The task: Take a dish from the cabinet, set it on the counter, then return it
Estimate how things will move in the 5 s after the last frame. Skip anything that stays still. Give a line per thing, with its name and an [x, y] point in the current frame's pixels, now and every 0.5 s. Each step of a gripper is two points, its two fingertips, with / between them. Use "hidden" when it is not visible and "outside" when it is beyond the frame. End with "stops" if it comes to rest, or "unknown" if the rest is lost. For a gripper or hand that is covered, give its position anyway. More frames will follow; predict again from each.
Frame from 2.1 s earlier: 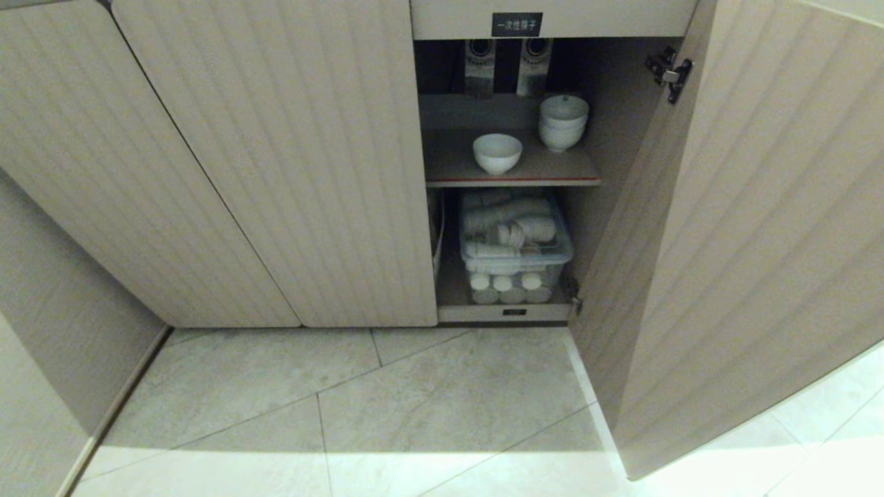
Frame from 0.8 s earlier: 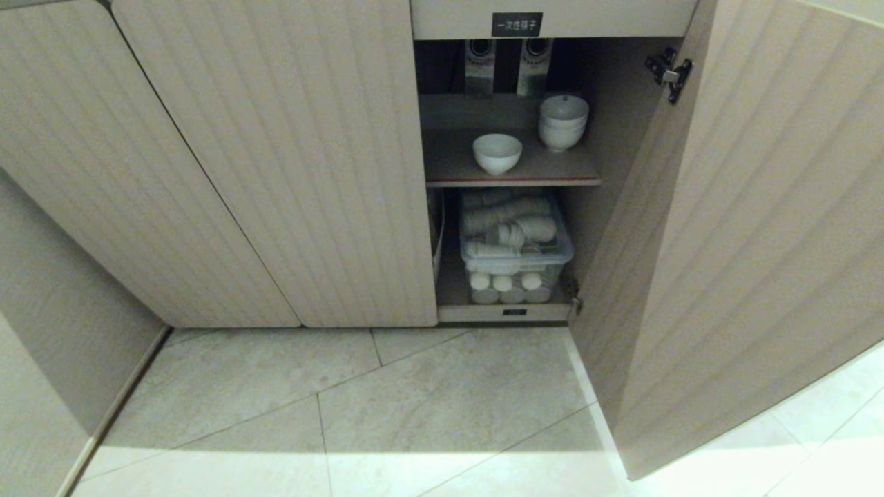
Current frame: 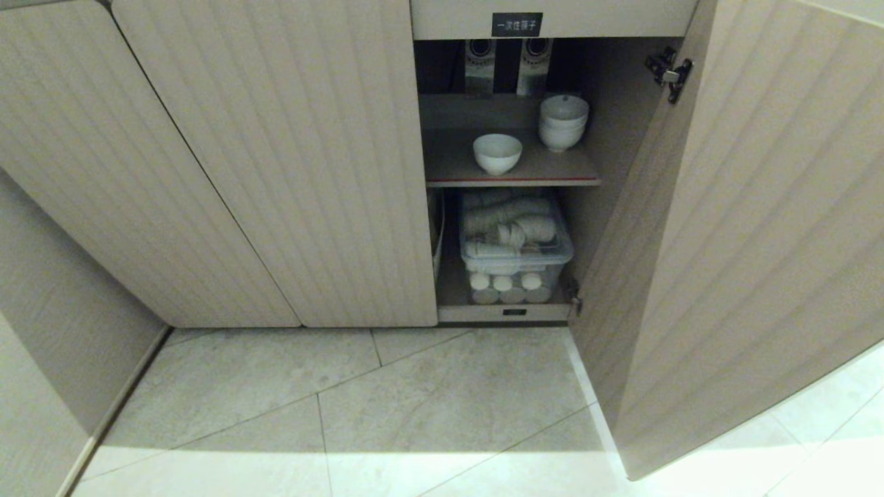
white bowl: [497, 153] [497, 153] [492, 153] [485, 151] [521, 152] [544, 153] [561, 153] [561, 153] [566, 162] [578, 185] [593, 214]

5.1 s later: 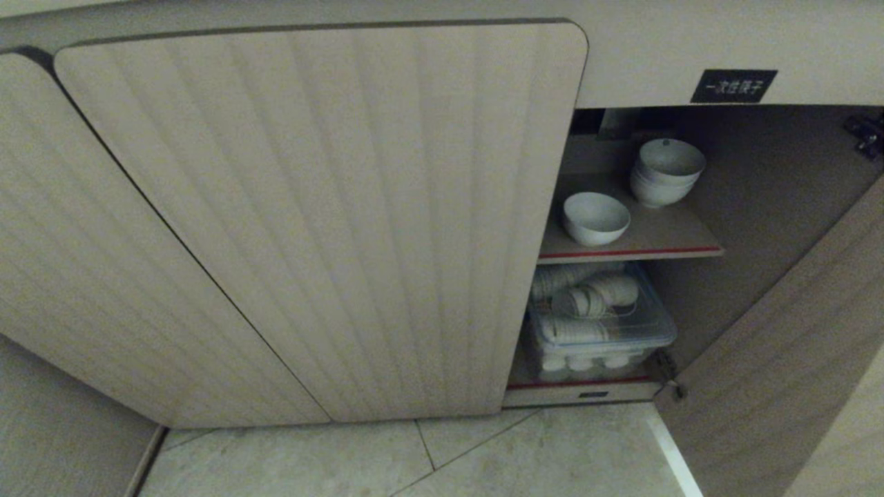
white bowl: [595, 218] [608, 240] stops
robot's right gripper: outside outside outside outside outside outside outside outside [794, 416]/[796, 415] [737, 395]/[739, 395] [704, 352]/[706, 352]

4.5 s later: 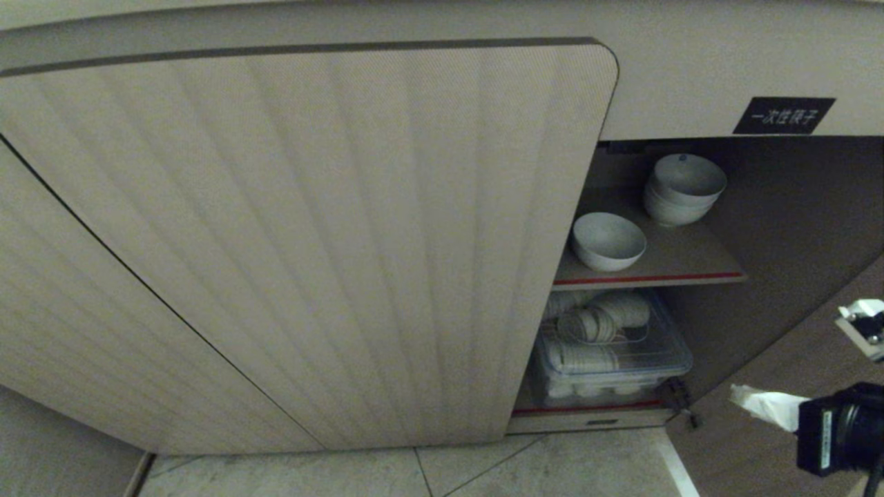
robot's right gripper: [734, 393]/[736, 393] [702, 349]/[704, 350] [676, 334]/[678, 334] [660, 317]/[662, 318] [657, 295]/[659, 296] [659, 284]/[661, 285] [658, 276]/[660, 276] [654, 271]/[656, 272] [654, 261]/[656, 262] [644, 251]/[660, 261] [632, 243]/[669, 266]

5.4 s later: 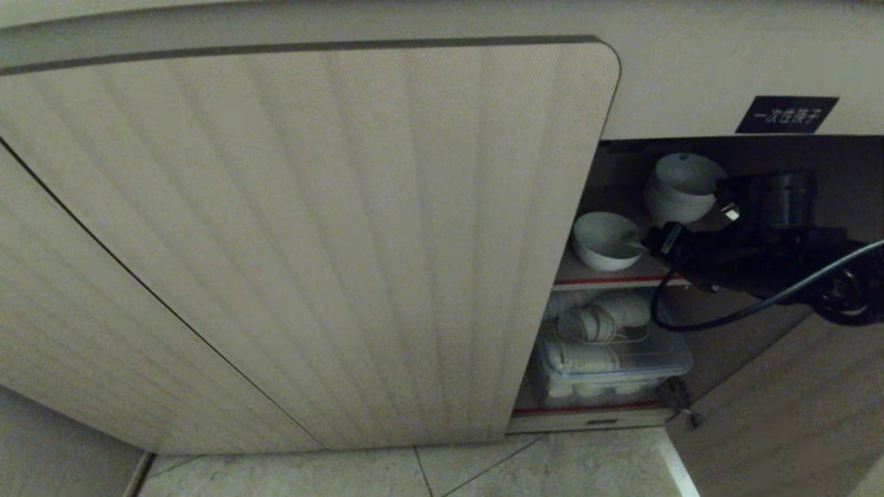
robot's right gripper: [623, 238]/[665, 263] [607, 237]/[652, 261] [601, 237]/[648, 260] [595, 235]/[642, 257] [591, 233]/[638, 255] [591, 233]/[638, 255] [603, 238]/[626, 249] [613, 243]/[617, 245] [614, 242]/[617, 243] [619, 243]/[622, 245] [625, 254]/[629, 256]

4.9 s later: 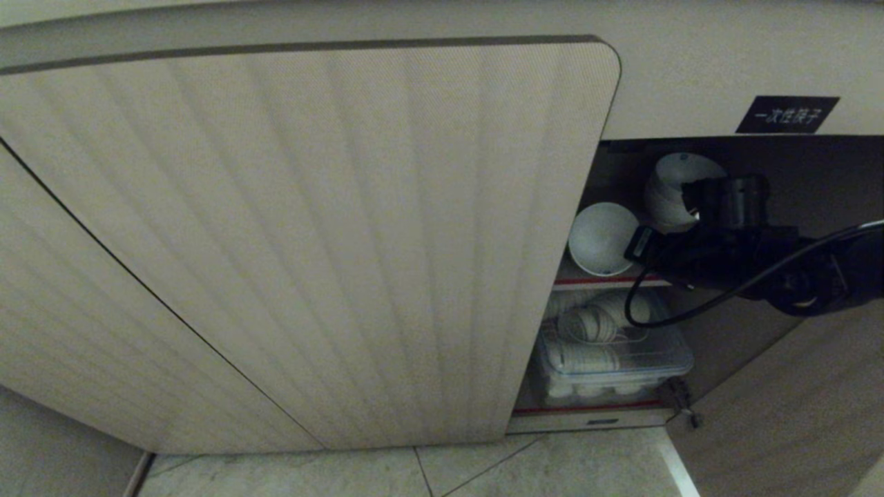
white bowl: [605, 239] [606, 248] [607, 256] [613, 262] [621, 271] [631, 285] [643, 304] [655, 324] [682, 368] [721, 434] [772, 487]
robot's right gripper: [624, 251]/[628, 253] [629, 263]/[632, 265] [628, 268]/[631, 270] [635, 275]/[639, 277] [644, 284]/[648, 285] [654, 299]/[658, 301] [667, 316]/[672, 318] [682, 335]/[686, 337] [714, 378]/[719, 380] [751, 443]/[757, 445] outside

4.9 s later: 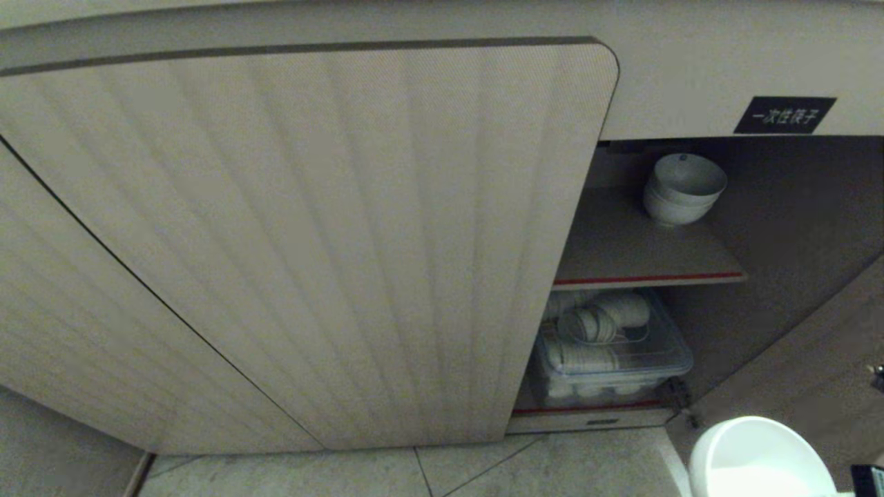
white bowl: [761, 482] [795, 496] [796, 496] [788, 496] stops

